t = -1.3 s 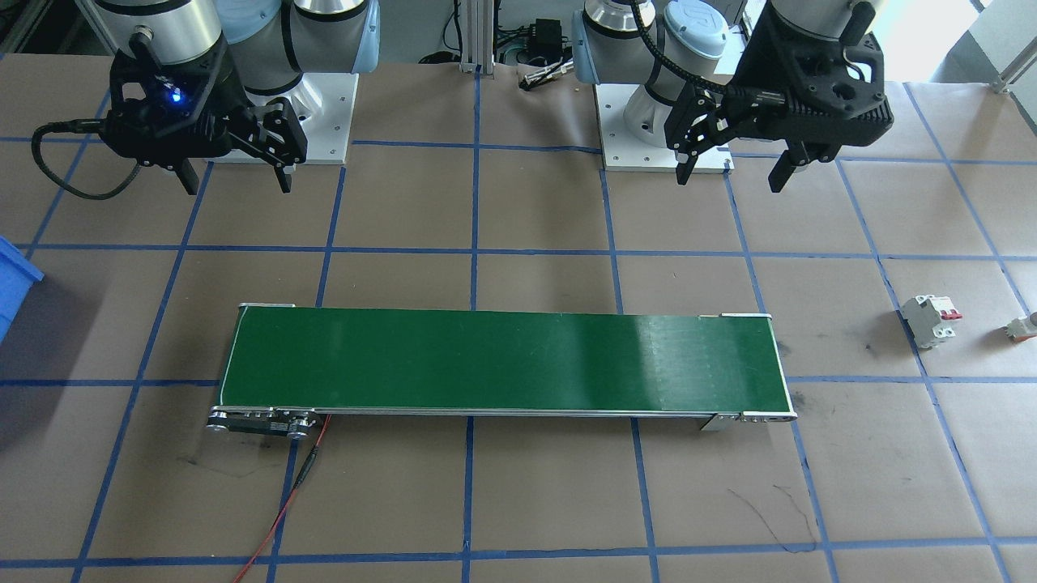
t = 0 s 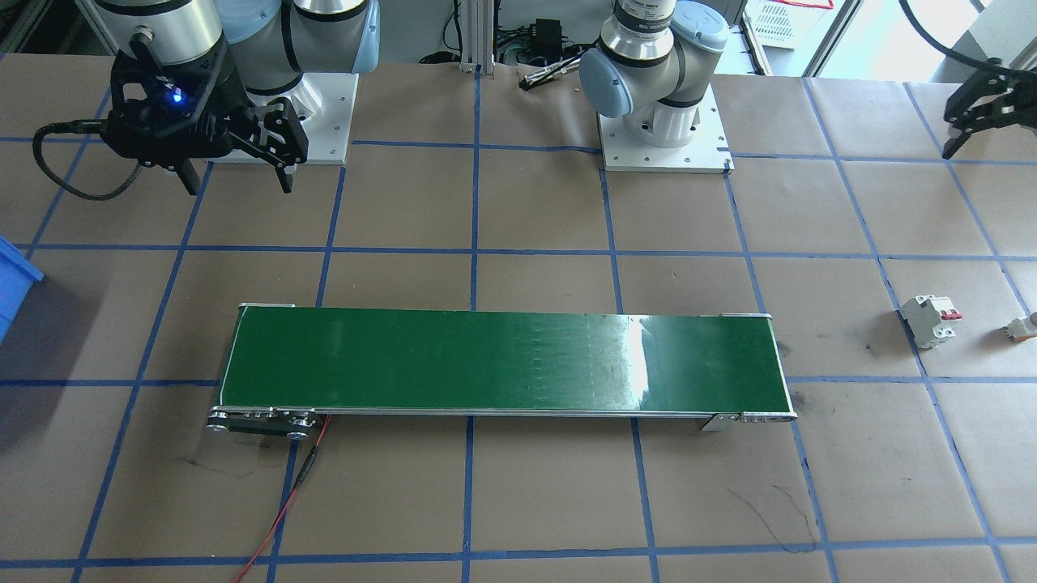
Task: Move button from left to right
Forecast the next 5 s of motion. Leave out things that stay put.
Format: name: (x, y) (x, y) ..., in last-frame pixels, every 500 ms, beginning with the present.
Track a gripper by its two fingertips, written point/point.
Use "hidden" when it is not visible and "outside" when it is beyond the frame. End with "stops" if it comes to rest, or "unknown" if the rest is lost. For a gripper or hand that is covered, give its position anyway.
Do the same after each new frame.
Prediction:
green push button with white base: (1022, 327) (1022, 327) (1022, 327) (1022, 327) (1022, 327) (1022, 326) (1022, 325) hidden hidden hidden (847, 321)
robot's left gripper: (1034, 184)/(946, 156) outside outside outside outside/(1031, 298) (1035, 333)/(1021, 306) (1032, 318)/(1032, 318) outside outside (979, 294)/(979, 294) (850, 317)/(850, 317)

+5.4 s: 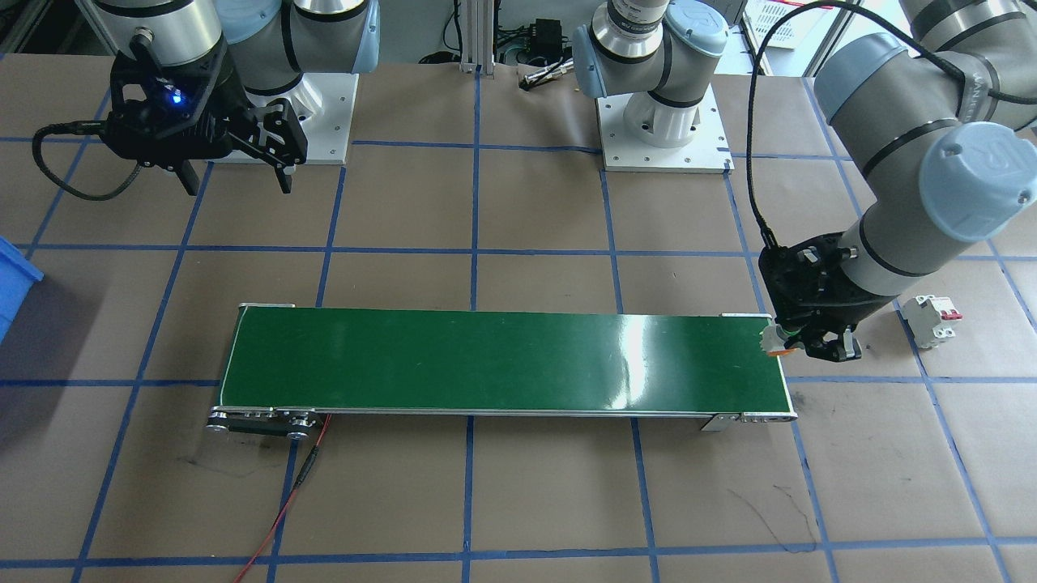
green push button with white base: (779, 340) (757, 351) (735, 362) (705, 369) (658, 368) (611, 368) (563, 367) (513, 365) (463, 364) (413, 364) (367, 364)
robot's left gripper: (789, 333)/(789, 333) (754, 359)/(754, 359) (747, 386)/(740, 346) (744, 394)/(730, 334) (754, 384)/(731, 323) (721, 326)/(667, 273) (725, 246)/(642, 223) (761, 205)/(673, 199) (766, 197)/(677, 193) stops
robot's right gripper: (285, 188)/(198, 190) (285, 188)/(198, 190) (285, 187)/(198, 189) (285, 188)/(198, 190) (284, 192)/(198, 195) (297, 237)/(216, 242) (316, 311)/(243, 316) (335, 322)/(269, 329) (347, 325)/(283, 325) (355, 335)/(294, 333) (364, 348)/(304, 345)

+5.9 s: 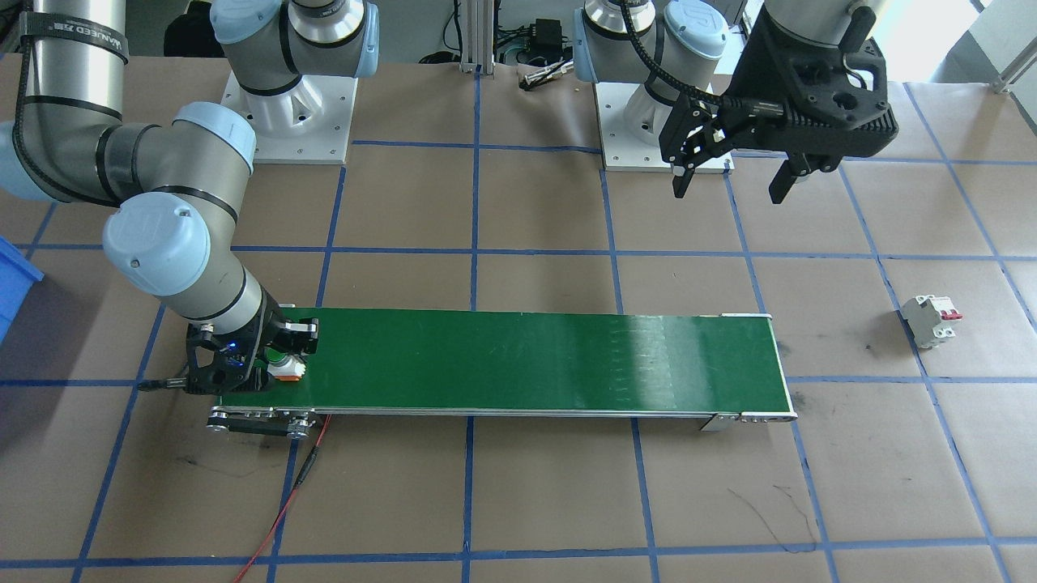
green push button with white base: (287, 364) (178, 367) hidden hidden hidden hidden hidden hidden hidden hidden hidden
robot's left gripper: (771, 196)/(681, 191) (772, 202)/(682, 196) (772, 203)/(683, 198) (774, 196)/(685, 191) (781, 202)/(689, 197) (781, 199)/(688, 193) (771, 190)/(679, 182) (765, 177)/(673, 167) (761, 173)/(672, 164) (785, 170)/(695, 170) (790, 170)/(699, 172)
robot's right gripper: (292, 358)/(292, 358) (200, 371)/(200, 371) (21, 317)/(21, 317) outside outside outside outside outside outside (61, 199)/outside (232, 184)/(140, 207)

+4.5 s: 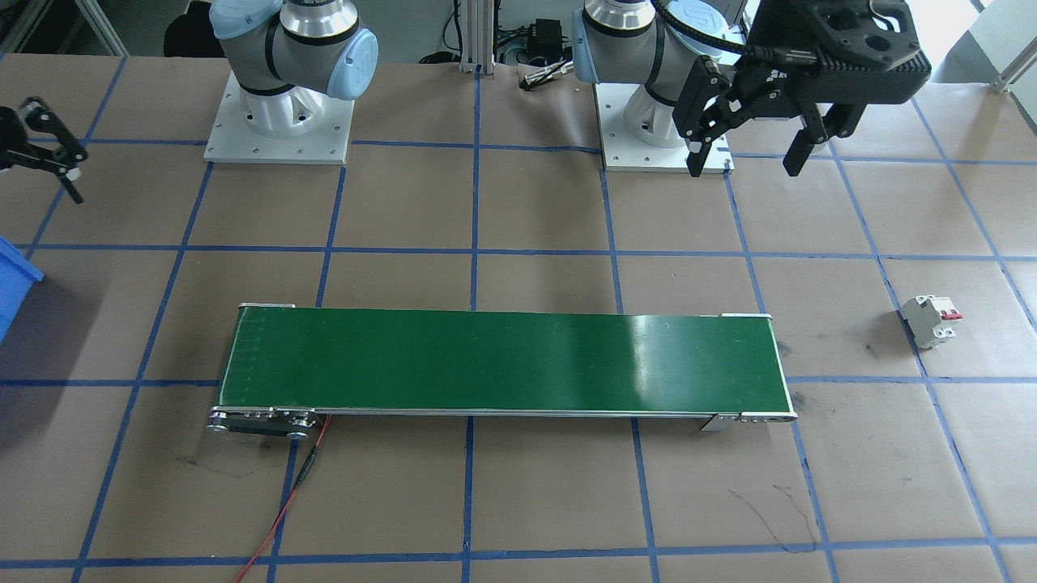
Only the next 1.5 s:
robot's right gripper: (74, 200)/outside (240, 183)/(149, 205) (329, 175)/(243, 184) (334, 174)/(248, 181)

